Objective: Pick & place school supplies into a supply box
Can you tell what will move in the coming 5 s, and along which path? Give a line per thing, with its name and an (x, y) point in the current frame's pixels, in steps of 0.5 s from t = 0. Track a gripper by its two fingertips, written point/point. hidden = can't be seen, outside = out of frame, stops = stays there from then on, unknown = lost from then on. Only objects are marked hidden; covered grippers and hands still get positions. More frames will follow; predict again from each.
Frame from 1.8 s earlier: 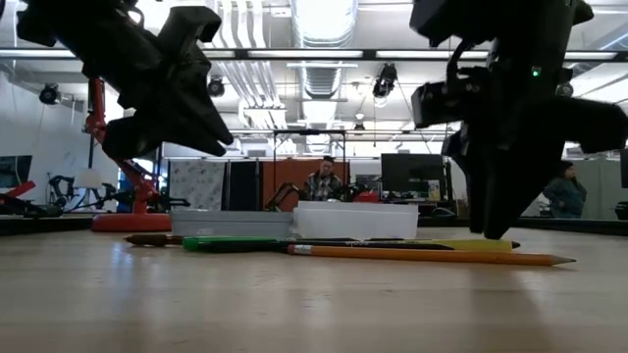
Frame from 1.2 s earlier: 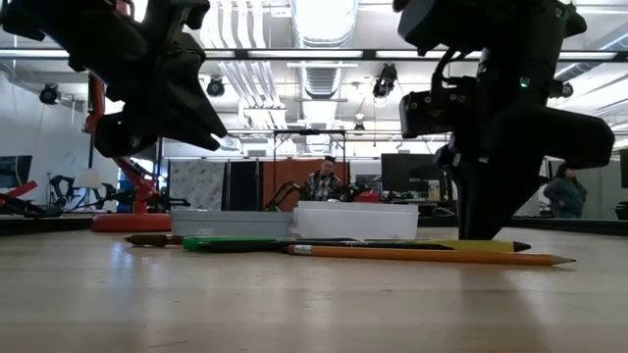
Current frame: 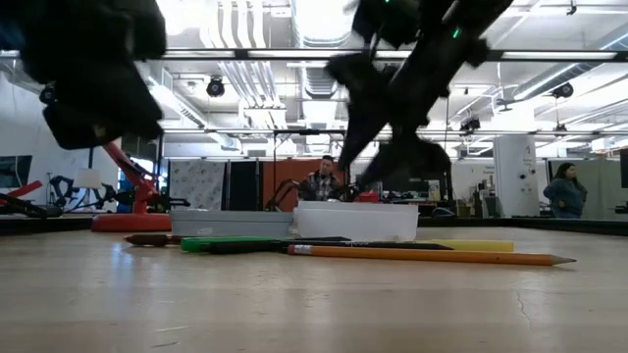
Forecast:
black pen with white logo: (361, 247) (361, 247) (361, 247) (361, 247) (361, 247) (361, 247) (363, 248) (365, 249) (365, 249) (366, 249) (376, 252)
brown pen: (193, 240) (193, 240) (193, 240) (193, 240) (193, 240) (193, 240) (200, 216) (259, 211) (375, 236) (395, 240) (398, 241)
robot's left gripper: (160, 136)/(161, 125) (132, 162)/(131, 154) (127, 174)/(126, 167) (164, 159)/(159, 156) (190, 184)/(177, 183) (206, 239)/(196, 247) (183, 255)/(182, 255) (292, 151)/(292, 151) (336, 143)/(336, 143) (295, 146)/(302, 135) (255, 146)/(264, 130)
robot's right gripper: (340, 170)/(356, 185) (371, 157)/(378, 173) (330, 197)/(337, 201) (324, 120)/(328, 124) (408, 147)/(410, 145) (419, 156)/(421, 153) (412, 148)/(418, 144) (427, 71)/(440, 75) (459, 107)/(469, 110) (462, 199)/(456, 200) (413, 259)/(413, 252)

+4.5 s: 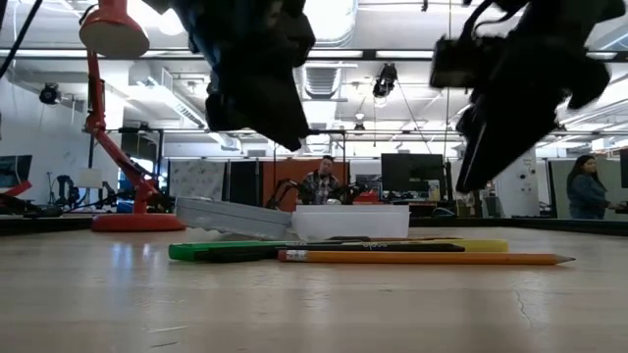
green marker: (259, 249) (259, 249) (259, 249) (259, 249) (259, 249) (261, 249) (273, 250) (277, 250) (303, 223) (358, 225) (418, 237)
yellow highlighter: (435, 246) (438, 249) (439, 249) (439, 249) (439, 249) (431, 248) (422, 248) (413, 248) (411, 248) (420, 249) (432, 249)
black click pen: (277, 250) (278, 250) (279, 250) (279, 250) (279, 250) (285, 250) (294, 253) (305, 251) (308, 251) stops
black pen with white logo: (365, 249) (375, 252) (377, 252) (377, 252) (377, 252) (377, 252) (381, 253) (385, 254) (386, 254) (389, 255) (394, 255)
brown pen: (394, 240) (398, 241) (413, 222) (363, 197) hidden hidden hidden hidden hidden hidden hidden
robot's left gripper: (297, 146)/(303, 137) (259, 146)/(268, 129) (241, 148)/(249, 133) (201, 177)/(207, 167) (221, 198)/(227, 186) (233, 256)/(239, 257) (263, 221)/(272, 217) (265, 275)/(273, 277) (283, 255)/(285, 255) (334, 126)/(335, 125) (345, 111)/(349, 103)
robot's right gripper: (466, 191)/(460, 194) (416, 260)/(416, 253) (423, 249)/(423, 248) (356, 146)/(361, 150) (361, 112)/(379, 128) (385, 115)/(404, 128) (389, 118)/(407, 131) (391, 122)/(410, 134) (406, 120)/(424, 131) (418, 92)/(436, 104) (471, 128)/(484, 136)

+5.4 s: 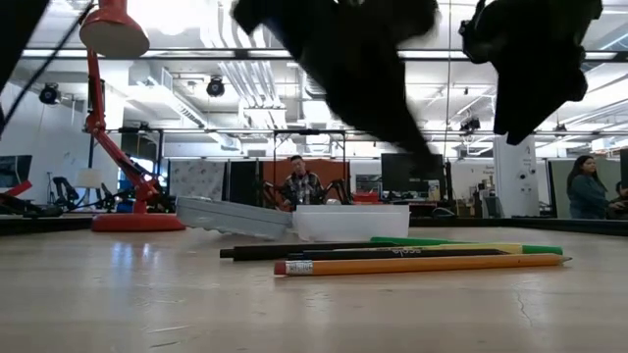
green marker: (467, 247) (466, 247) (464, 247) (453, 234) (397, 176) (335, 170) (354, 219) (358, 228) stops
robot's left gripper: (431, 154)/(433, 152) (464, 197)/(463, 199) (457, 217)/(459, 226) (412, 283)/(411, 284) (423, 115)/(424, 114) (332, 176)/(334, 175) (336, 143)/(354, 121) (292, 109)/(302, 84) (273, 132)/(281, 109) (262, 130)/(268, 103) (262, 130)/(269, 103)
robot's right gripper: (498, 136)/(510, 144) (524, 133)/(533, 142) (561, 134)/(569, 141) (568, 142)/(579, 145) (548, 130)/(563, 135) (529, 113)/(545, 119) (535, 115)/(544, 120) (473, 150)/(468, 158) (516, 207)/(498, 207) (503, 263)/(490, 257) (490, 292)/(476, 284)

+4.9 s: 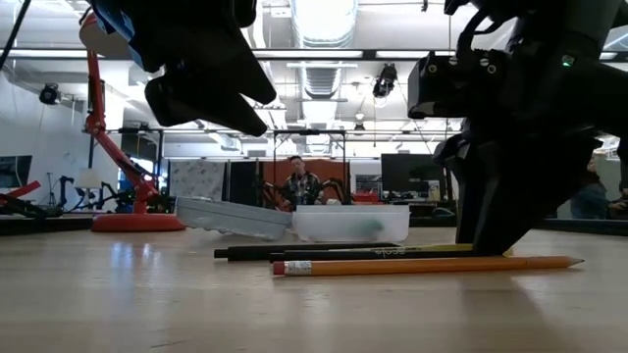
orange pencil: (427, 266) (427, 266) (427, 266) (427, 266) (427, 266) (427, 266) (427, 266) (427, 266) (427, 266) (427, 266) (427, 232)
yellow highlighter: (430, 250) (451, 230) (365, 162) (329, 230) stops
black click pen: (308, 251) (306, 250) (306, 250) (306, 250) (307, 250) (308, 249) (312, 149) (325, 138) hidden hidden hidden
robot's left gripper: (262, 130)/(269, 102) (262, 130)/(269, 103) (261, 125)/(270, 99) (252, 137)/(260, 112) (286, 199)/(293, 196) (280, 281)/(286, 289) (312, 185)/(313, 184) (325, 149)/(328, 147) (317, 87)/(326, 72) (260, 48)/(266, 25) (251, 48)/(257, 23)
robot's right gripper: (487, 284)/(472, 276) (481, 237)/(480, 238) (350, 155)/(357, 161) (359, 131)/(382, 155) (459, 116)/(473, 131) (460, 122)/(476, 135) (472, 131)/(489, 139) (466, 108)/(487, 117) (491, 100)/(478, 121) (604, 269)/(543, 256) (540, 321)/(528, 313)

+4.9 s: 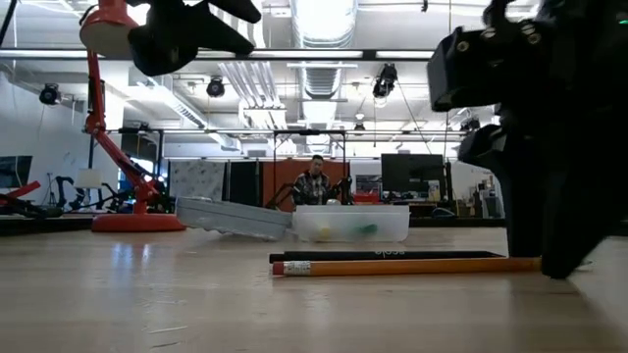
orange pencil: (431, 266) (410, 97) (361, 200) (361, 202) (361, 204) (358, 205) (345, 205) (337, 205) hidden hidden hidden
green marker: (361, 230) (361, 230) (361, 230) (361, 230) (361, 230) (361, 230) (361, 230) (361, 230) (342, 230) (335, 229) (335, 229)
yellow highlighter: (325, 232) (325, 232) (325, 232) (325, 232) (325, 232) (325, 232) (325, 232) (325, 232) (303, 232) (294, 232) (294, 232)
black pen with white logo: (386, 257) (404, 243) (405, 243) (405, 243) (405, 243) (401, 243) (381, 244) (389, 98) hidden hidden hidden
robot's left gripper: (252, 49)/(258, 24) (251, 49)/(257, 27) (256, 49)/(262, 29) (316, 47)/(320, 26) (403, 177)/(398, 180) (434, 216)/(429, 221) (389, 250)/(388, 250) (402, 91)/(402, 91) (321, 195)/(314, 201) (282, 109)/(290, 106) (194, 165)/(206, 160)
robot's right gripper: (545, 325)/(519, 309) (469, 123)/(469, 123) (360, 157)/(367, 163) (470, 92)/(471, 99) (531, 100)/(531, 107) (567, 126)/(567, 129) (561, 113)/(568, 114) (537, 83)/(548, 90) (548, 102)/(558, 106) (434, 127)/(447, 133) (355, 151)/(361, 156)

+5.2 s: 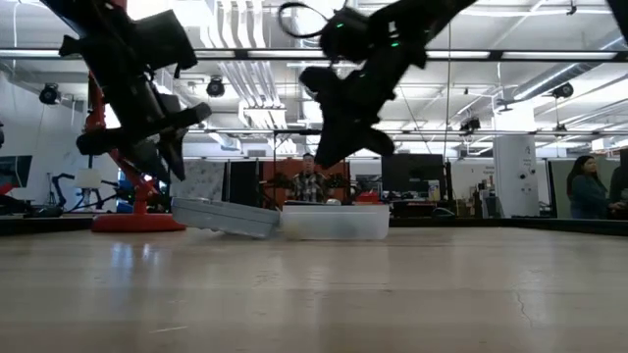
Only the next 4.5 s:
clear supply box with gray lid: (282, 220) (282, 220) (282, 220) (303, 211) (330, 201) (357, 200) (377, 213) (364, 213) (349, 214) (341, 214)
green marker: (335, 229) (335, 229) (335, 229) (343, 229) (353, 229) (361, 229) (363, 229) (346, 229) (329, 230) (323, 230)
yellow highlighter: (294, 232) (294, 232) (294, 232) (307, 232) (322, 231) (331, 230) hidden hidden hidden hidden
robot's left gripper: (172, 179)/(183, 176) (149, 218)/(161, 214) (169, 230)/(179, 224) (202, 229)/(212, 224) (260, 178)/(268, 172) (333, 187)/(342, 181) (355, 203)/(363, 197) (353, 208)/(362, 202) (326, 234)/(336, 228) (317, 114)/(325, 107)
robot's right gripper: (320, 163)/(324, 167) (285, 193)/(286, 193) (314, 213)/(315, 214) (382, 174)/(382, 175) (425, 227)/(425, 227) (405, 207)/(405, 208) (475, 173)/(476, 173) (430, 234)/(431, 235) (437, 199)/(437, 199) (410, 120)/(411, 121)

